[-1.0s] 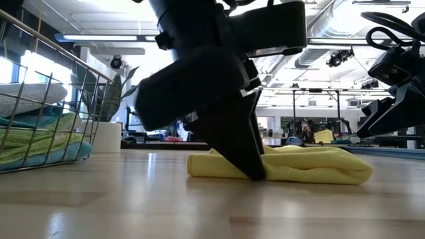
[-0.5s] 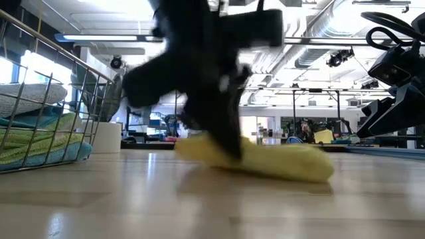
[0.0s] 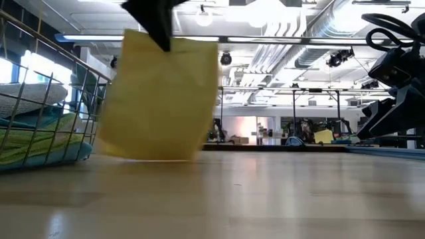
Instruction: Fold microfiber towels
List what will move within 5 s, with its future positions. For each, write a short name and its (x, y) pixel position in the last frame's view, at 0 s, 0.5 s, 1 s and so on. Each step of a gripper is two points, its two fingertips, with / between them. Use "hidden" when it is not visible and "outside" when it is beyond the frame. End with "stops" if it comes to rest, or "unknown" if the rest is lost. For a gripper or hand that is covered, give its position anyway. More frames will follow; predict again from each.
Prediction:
yellow microfiber towel: (159, 97) (129, 83) (96, 67) (48, 62) (28, 78) (28, 85) stops
robot's left gripper: (176, 52)/(175, 52) (143, 45)/(143, 45) (109, 34)/(109, 34) (30, 21)/(29, 21) outside outside outside outside (127, 20)/(121, 12) (122, 37)/(118, 29) (119, 41)/(113, 32)

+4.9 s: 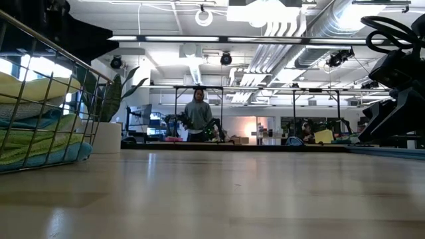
robot's left gripper: (119, 42)/(114, 33) (119, 57)/(115, 50) (119, 61)/(115, 54) (119, 61)/(115, 54) (119, 60)/(115, 54) (119, 60)/(115, 53) (119, 60)/(115, 53) (120, 62)/(117, 55) (121, 72)/(125, 68) stops
robot's right gripper: (372, 137)/(361, 140) (372, 137)/(361, 140) (372, 137)/(361, 140) (363, 87)/(352, 97) (359, 54)/(348, 68) (328, 61)/(325, 71) (322, 66)/(324, 74) (327, 75)/(332, 82) stops

